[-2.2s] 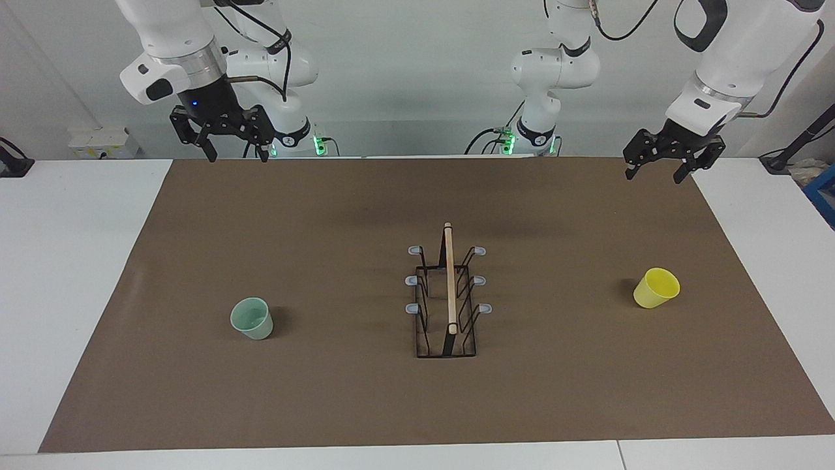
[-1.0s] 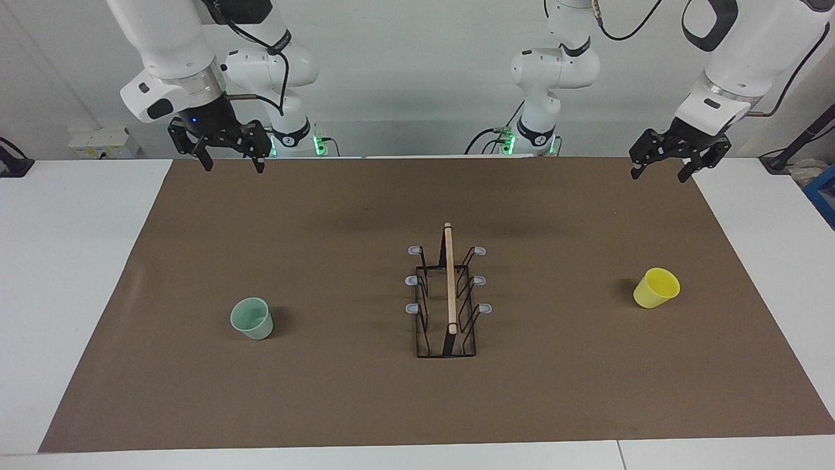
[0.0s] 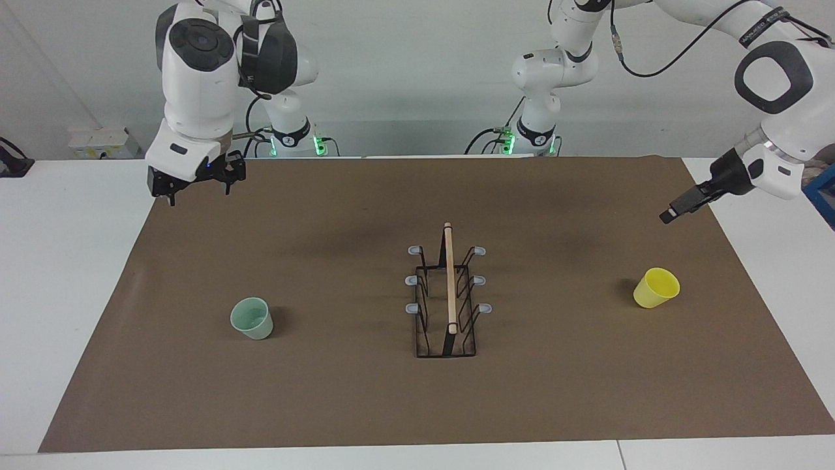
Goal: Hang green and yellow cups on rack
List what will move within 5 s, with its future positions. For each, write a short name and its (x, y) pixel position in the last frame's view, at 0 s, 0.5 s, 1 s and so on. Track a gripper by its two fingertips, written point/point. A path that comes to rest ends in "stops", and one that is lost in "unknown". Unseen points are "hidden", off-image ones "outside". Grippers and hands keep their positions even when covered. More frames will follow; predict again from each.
robot's left gripper: (666, 219)/(689, 209) (688, 247)/(697, 228) (724, 279)/(722, 254) (725, 307)/(709, 278) (713, 313)/(690, 283) (695, 309)/(671, 279) (676, 304)/(650, 276) (670, 308)/(641, 281) (661, 315)/(632, 289) (663, 324)/(640, 305) (662, 325)/(640, 305)
robot's right gripper: (173, 201)/(223, 192) (168, 226)/(210, 207) (204, 265)/(227, 235) (218, 282)/(226, 248) (247, 293)/(244, 260) (257, 303)/(250, 270) (263, 307)/(256, 275) (268, 316)/(261, 285) (271, 320)/(264, 290) (269, 325)/(261, 295) (275, 329)/(266, 300)

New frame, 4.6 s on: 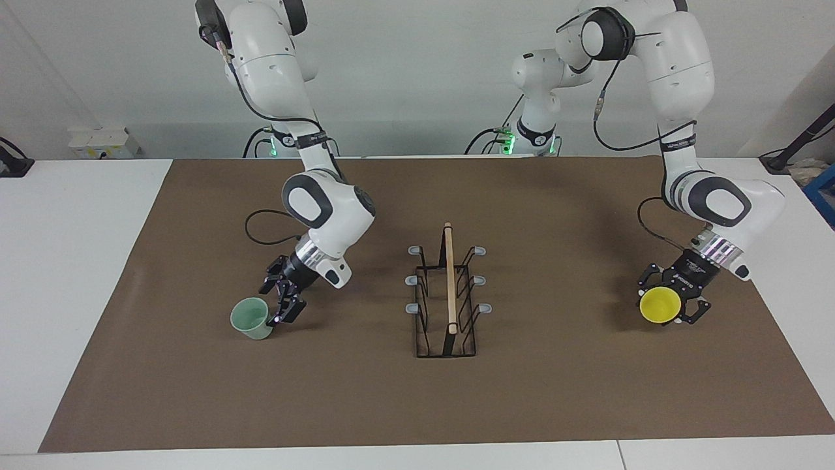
green cup: (252, 319) (252, 319) (252, 319) (251, 316) (247, 314) (242, 310) (240, 309) (243, 302) (242, 287) (252, 267) (283, 249)
yellow cup: (660, 304) (651, 299) (625, 276) (578, 268) (533, 254) (516, 247) (494, 244) (483, 253) (477, 260) stops
robot's left gripper: (662, 325)/(639, 307) (659, 324)/(638, 303) (637, 303)/(624, 283) (582, 291)/(584, 270) (537, 274)/(547, 255) (514, 267)/(528, 250) (492, 264)/(508, 248) (479, 261)/(499, 244) (474, 258)/(499, 239) (501, 259)/(533, 240) (562, 258)/(600, 244)
robot's right gripper: (270, 325)/(263, 295) (274, 330)/(265, 301) (267, 336)/(257, 307) (262, 336)/(252, 307) (255, 336)/(245, 308) (250, 336)/(241, 312) (247, 334)/(240, 315) (250, 328)/(243, 308) (248, 315)/(246, 295) (256, 293)/(259, 273) (293, 277)/(301, 258)

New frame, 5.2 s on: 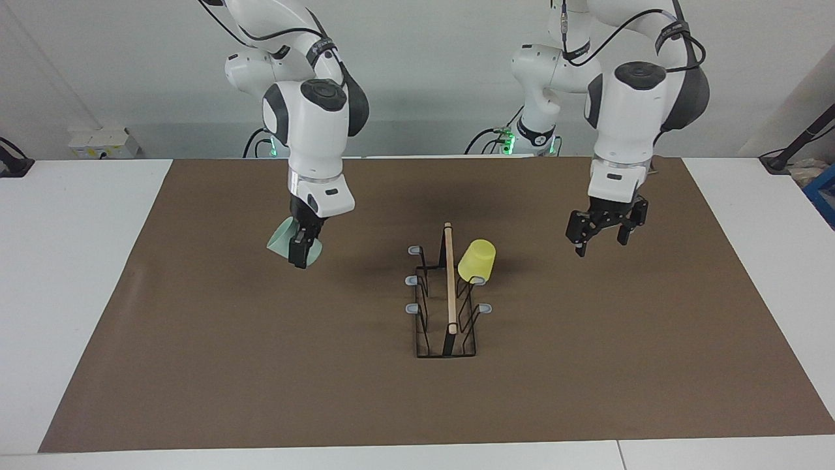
green cup: (294, 243) (323, 240) (359, 234) (378, 220) (390, 208) (399, 209) (419, 225) (424, 233) (426, 241) (423, 247) (419, 257)
robot's left gripper: (581, 254)/(619, 243) (643, 227)/(683, 225) (665, 201)/(708, 200) (666, 187)/(711, 190) (651, 185)/(697, 189) (642, 184)/(688, 190) (643, 178)/(689, 183) (638, 171)/(683, 173) stops
robot's right gripper: (300, 269)/(310, 249) (328, 262)/(343, 243) (360, 257)/(380, 235) (391, 245)/(412, 221) (386, 224)/(408, 200) (402, 223)/(422, 199) (422, 239)/(440, 217) (426, 246)/(443, 224) (432, 254)/(448, 232) (427, 259)/(442, 238) (420, 263)/(441, 234)

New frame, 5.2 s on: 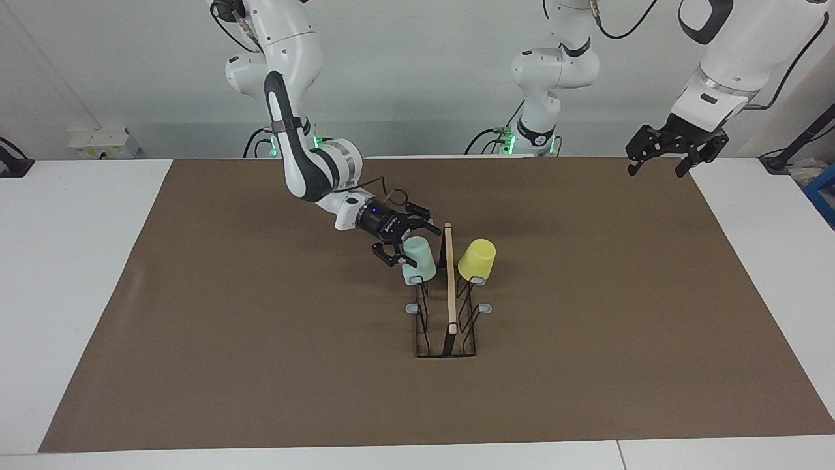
robot's right gripper: (419, 264)/(440, 234) (406, 260)/(432, 233) (400, 247)/(430, 222) (381, 250)/(408, 230) (363, 259)/(381, 241) (347, 256)/(358, 229) (331, 255)/(341, 223) (312, 256)/(330, 223) (280, 252)/(307, 221) (261, 244)/(296, 219) (253, 229)/(295, 216)

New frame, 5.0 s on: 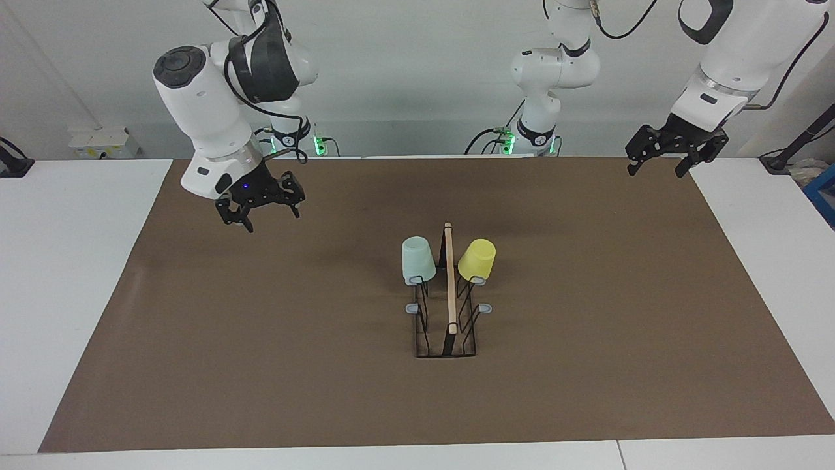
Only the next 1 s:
robot's right gripper: (253, 229)/(295, 216) (229, 222)/(273, 212) (221, 201)/(267, 198)

